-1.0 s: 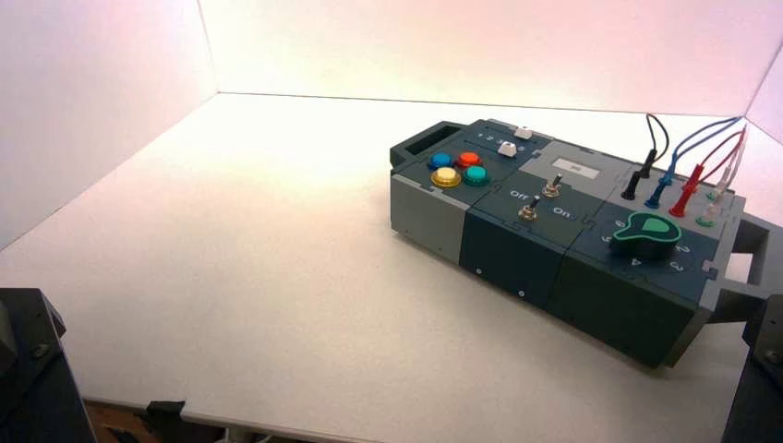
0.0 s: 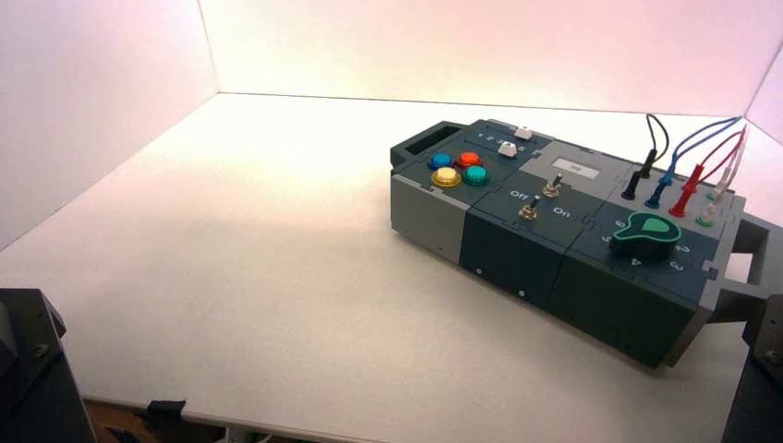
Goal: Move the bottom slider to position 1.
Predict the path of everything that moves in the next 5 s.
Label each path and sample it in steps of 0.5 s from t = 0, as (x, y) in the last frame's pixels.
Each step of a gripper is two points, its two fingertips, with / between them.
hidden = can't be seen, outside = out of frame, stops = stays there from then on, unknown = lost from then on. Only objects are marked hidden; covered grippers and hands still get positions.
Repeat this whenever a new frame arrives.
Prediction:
white slider knob: (508, 149) (508, 149) (508, 149) (508, 149) (508, 149) (508, 149) (507, 149) (503, 147) (496, 145) (490, 143) (482, 141)
robot's left gripper: outside (458, 1)/(459, 1) (503, 80)/(503, 80) (566, 119)/(566, 119) (556, 151)/(557, 151) (552, 146)/(552, 146) (539, 153)/(539, 153) (533, 148)/(534, 148) (528, 146)/(528, 146) (519, 145)/(519, 145) (506, 145)/(506, 145)

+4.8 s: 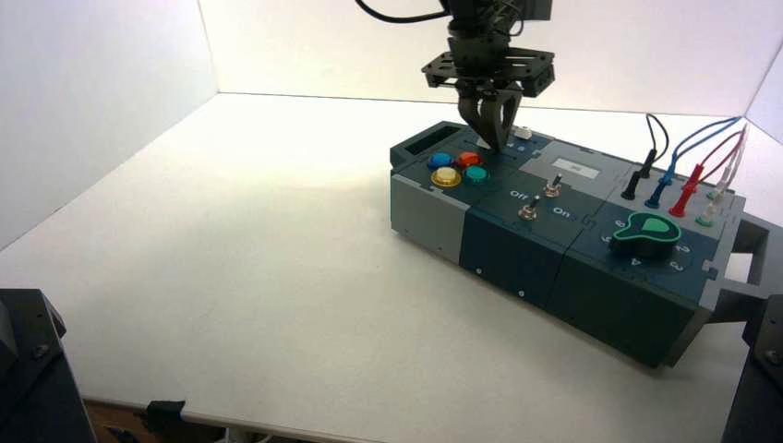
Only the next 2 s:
robot's left gripper: (514, 147)/(514, 147) (497, 143)/(498, 143) (491, 133)/(491, 133) (492, 132)/(493, 132) unknown

